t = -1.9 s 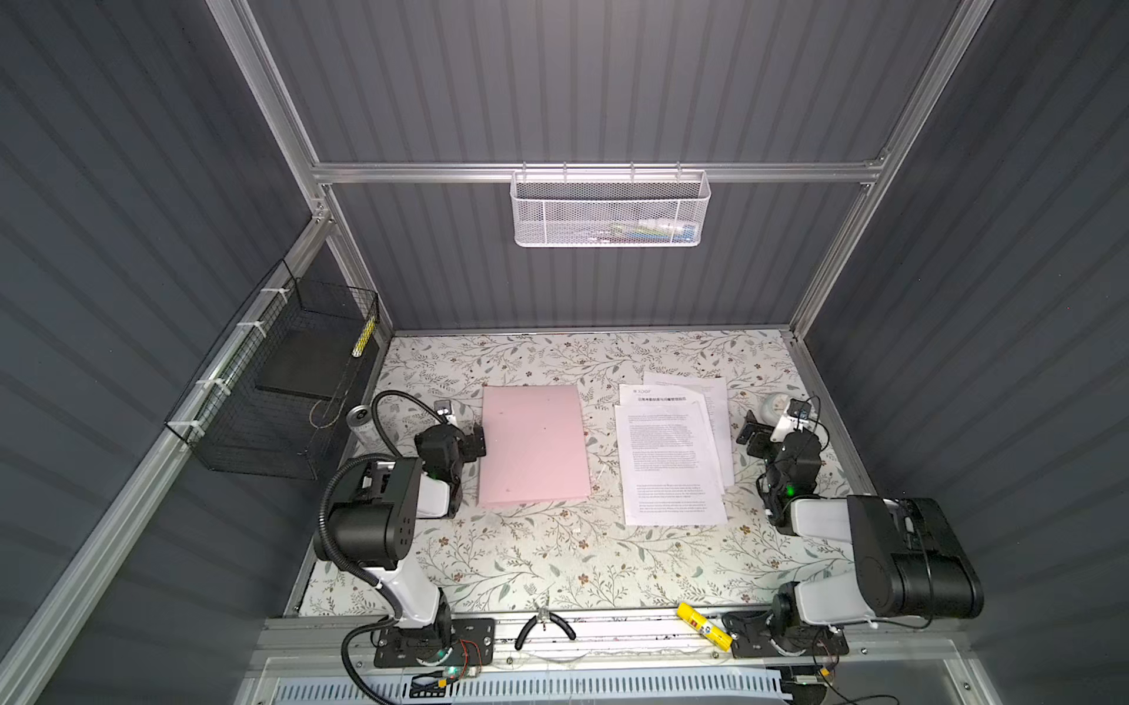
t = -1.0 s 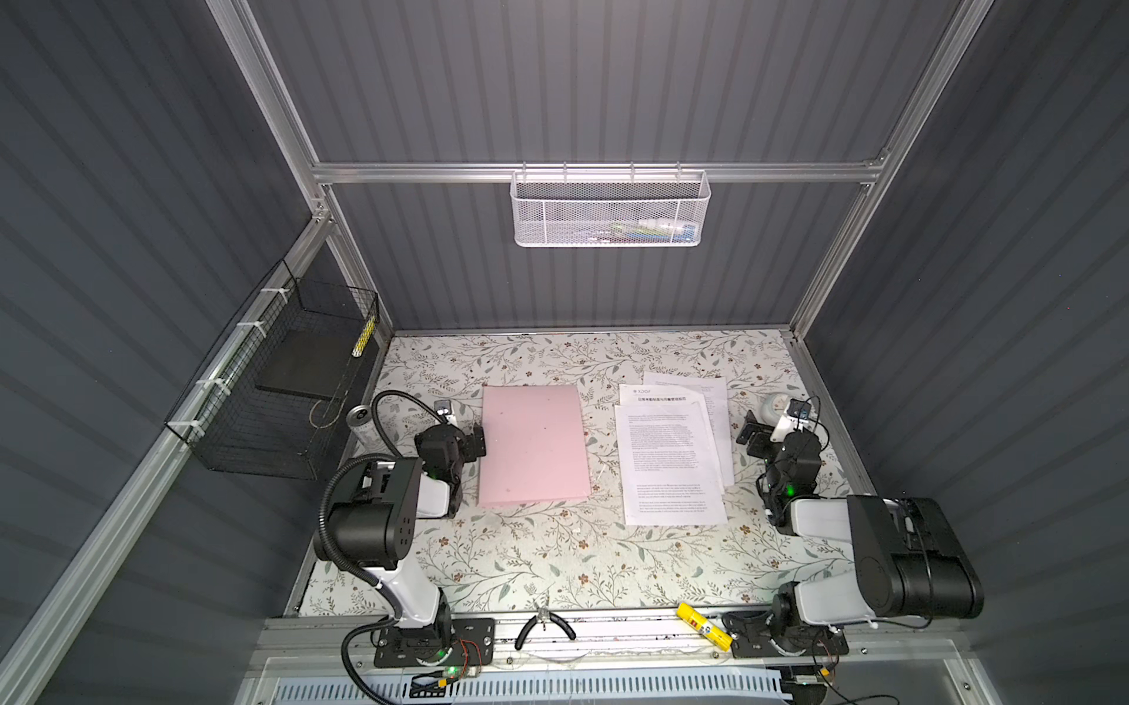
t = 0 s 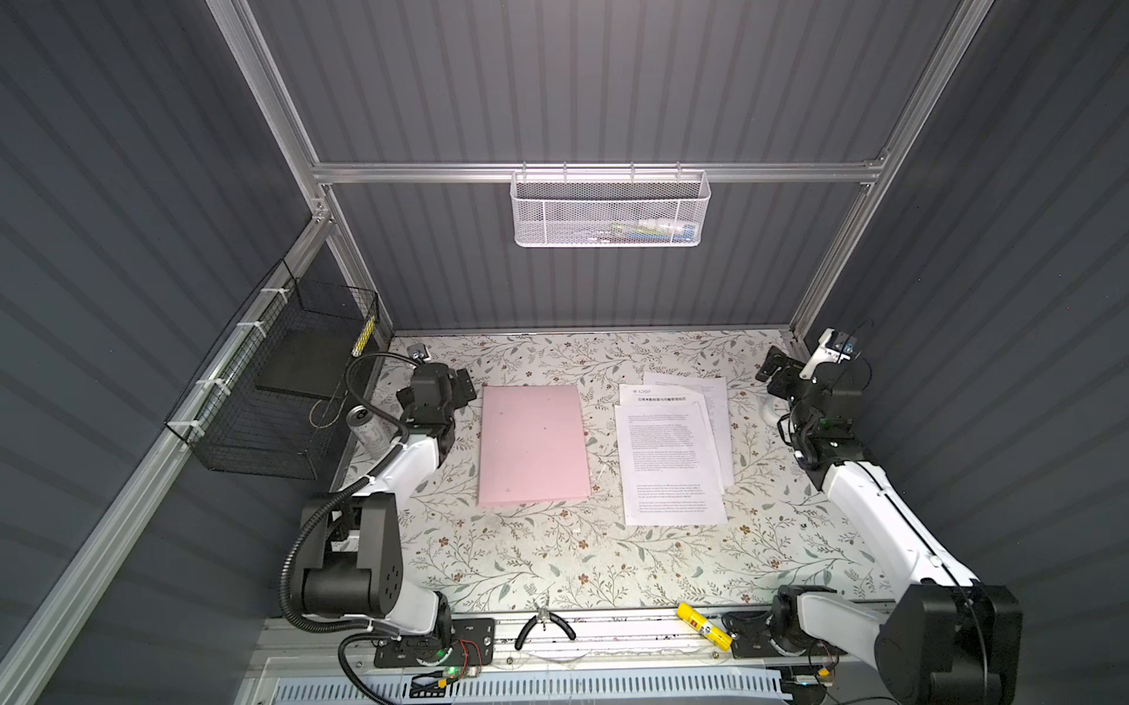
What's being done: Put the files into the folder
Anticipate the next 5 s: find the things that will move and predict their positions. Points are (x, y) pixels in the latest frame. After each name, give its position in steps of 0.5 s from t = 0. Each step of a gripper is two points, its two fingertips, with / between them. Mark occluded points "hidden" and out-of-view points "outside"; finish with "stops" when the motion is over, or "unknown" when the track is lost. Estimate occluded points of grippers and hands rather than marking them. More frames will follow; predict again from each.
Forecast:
robot's left gripper: (417, 388)/(459, 374) (458, 415)/(495, 401) (475, 439)/(508, 423) (495, 437)/(525, 422) (500, 437)/(531, 422) (501, 438)/(532, 423) (501, 440)/(534, 426) (518, 431)/(562, 434) (555, 453)/(600, 474) (560, 462)/(601, 485) (571, 467)/(579, 472)
robot's right gripper: (771, 350)/(817, 367) (640, 367)/(674, 374) (590, 405)/(609, 416) (581, 418)/(599, 431) (579, 419)/(597, 432) (581, 411)/(598, 424) (582, 410)/(591, 418) (586, 418)/(587, 419) stops

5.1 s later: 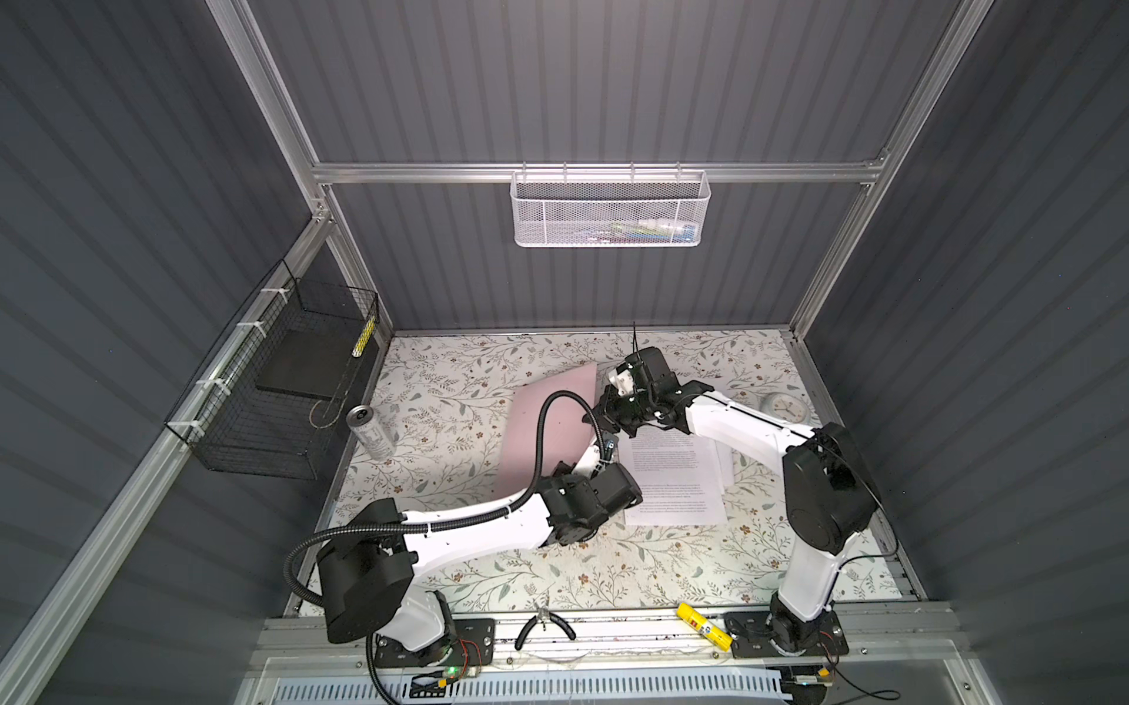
pink folder: (552, 441) (576, 444) (589, 446) (577, 445) (563, 444) (548, 443) (540, 444) (539, 444) stops
robot's left gripper: (574, 468)/(574, 468) (577, 451)/(577, 451) (574, 439)/(574, 439) (546, 442)/(547, 442) (501, 454)/(531, 448) (443, 479)/(476, 462) (427, 491)/(463, 470) (443, 434)/(483, 419) (493, 431)/(529, 422) (476, 450)/(508, 438) (464, 464)/(491, 450)
robot's right gripper: (583, 420)/(584, 420) (587, 383)/(594, 392) (636, 343)/(640, 351) (591, 420)/(596, 424) (583, 447)/(588, 451) (583, 454)/(588, 456) (536, 435)/(542, 436) (494, 456)/(500, 456) (521, 452)/(526, 453) (568, 458)/(573, 461) (584, 468)/(587, 470)

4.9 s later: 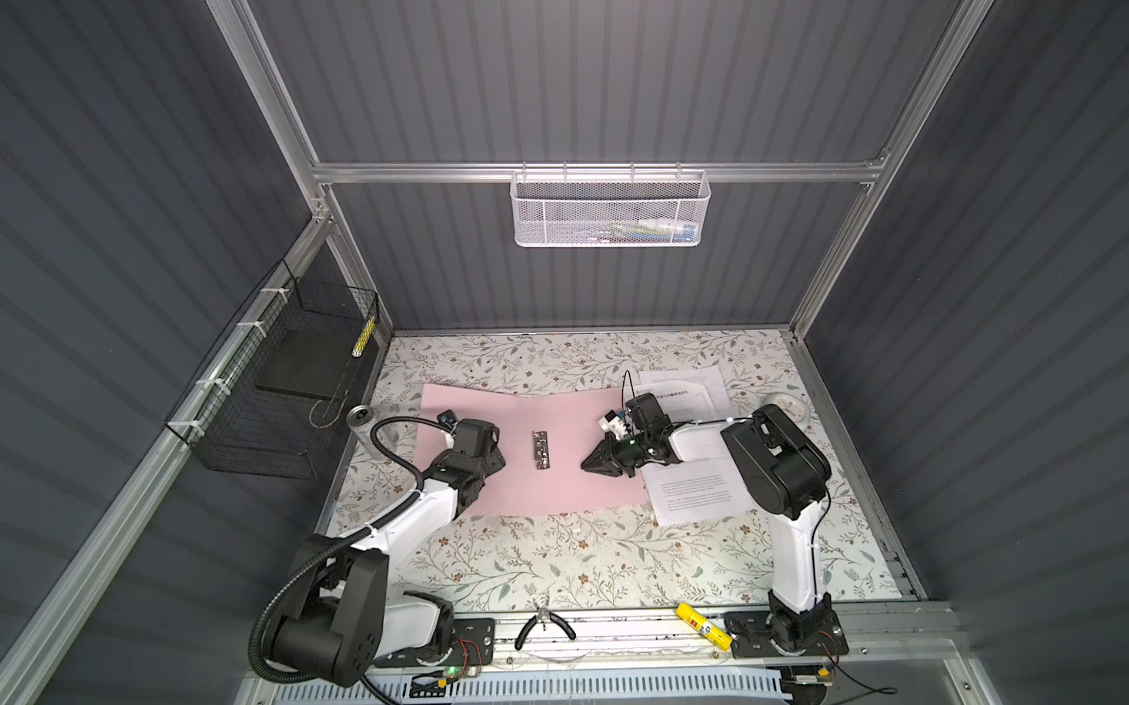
robot's left gripper: (463, 463)/(491, 448) (472, 469)/(497, 456) (475, 467)/(500, 453) (481, 451)/(505, 439) (483, 454)/(505, 443) (485, 467)/(505, 456) (485, 468)/(505, 457) (485, 468)/(505, 457) (486, 468)/(504, 457) (486, 467)/(502, 457) (489, 456)/(503, 449)
robot's right gripper: (582, 467)/(586, 469) (585, 468)/(588, 471) (585, 467)/(588, 470) (568, 450)/(572, 452) (544, 452)/(549, 453) (539, 466)/(544, 467) stops

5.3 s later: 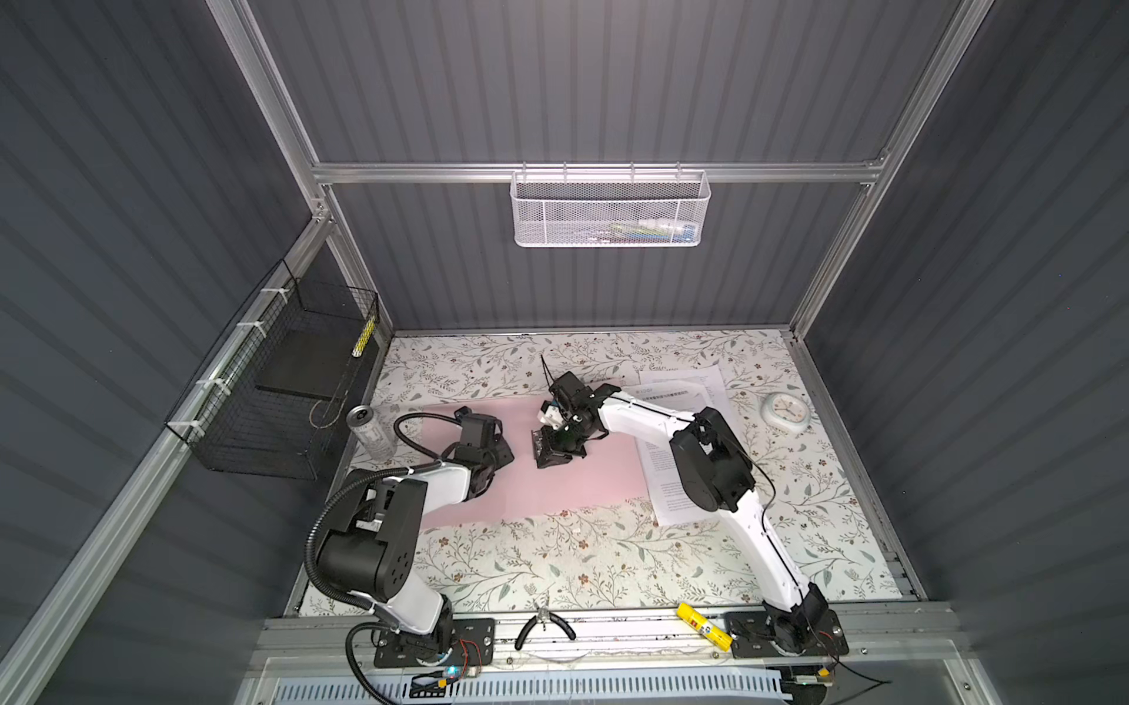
robot's left gripper: (489, 455)/(504, 447) (490, 454)/(504, 446) (490, 454)/(504, 445) (490, 453)/(504, 445) (490, 451)/(505, 443) (491, 427)/(510, 419) (515, 429)/(537, 423) (544, 433)/(567, 430) (554, 445)/(577, 444) (547, 451)/(570, 452) (562, 443)/(586, 444)
robot's right gripper: (541, 467)/(541, 467) (547, 466)/(548, 466) (549, 461)/(551, 462) (562, 456)/(562, 456) (576, 433)/(579, 435) (621, 424)/(626, 427) (685, 404)/(701, 413) (710, 377)/(728, 383) (704, 400)/(718, 407) (712, 404)/(729, 410) (709, 417)/(730, 423)

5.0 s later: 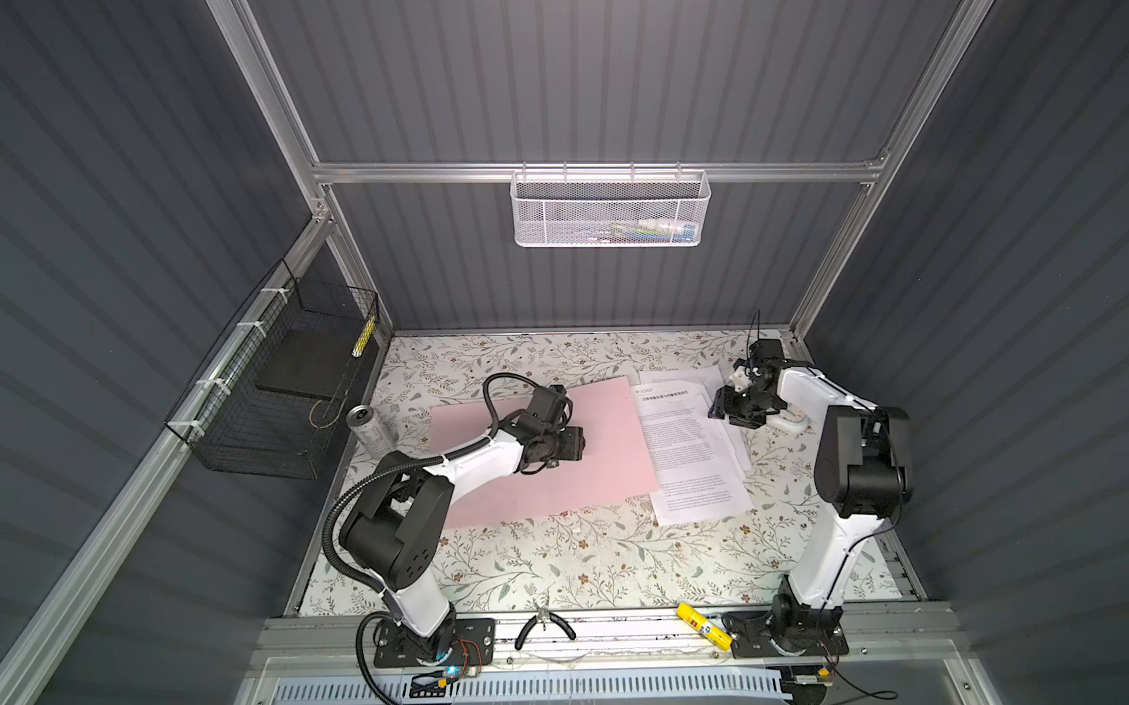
robot's left gripper: (560, 443)/(584, 444) (581, 449)/(603, 450) (587, 452)/(607, 452) stops
robot's right gripper: (709, 416)/(730, 422) (706, 423)/(725, 430) (702, 425)/(719, 432) (703, 432)/(719, 440) (709, 436)/(724, 443) (698, 430)/(710, 436) (701, 429)/(713, 436) (699, 432)/(712, 438) (698, 430)/(709, 436) stops

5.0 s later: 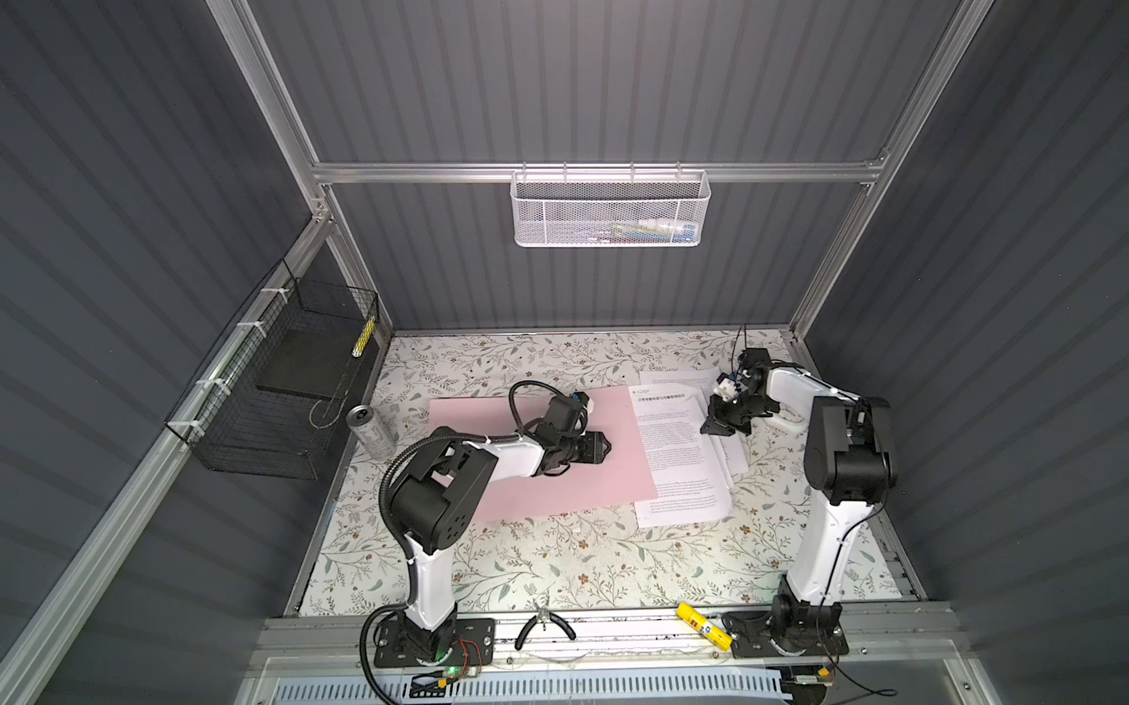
white sheet with dense paragraphs: (676, 453) (683, 432) (663, 390) (617, 386) (601, 430) (602, 453) stops
robot's left gripper: (592, 448)/(611, 448) (585, 434)/(605, 435) (530, 395)/(552, 391) (511, 408)/(532, 403) (509, 414)/(531, 409) (513, 420)/(534, 415) (515, 423)/(536, 419) (515, 424)/(536, 419) (515, 424)/(536, 419) (517, 427)/(538, 421) (527, 422)/(548, 417)
robot's right gripper: (701, 432)/(702, 433) (703, 408)/(703, 408) (675, 350)/(675, 350) (635, 343)/(635, 343) (627, 419)/(628, 419) (632, 417)/(633, 418) (626, 404)/(626, 404) (619, 405)/(620, 406) (614, 402)/(623, 405) (616, 393)/(630, 396) (702, 413)/(718, 421)

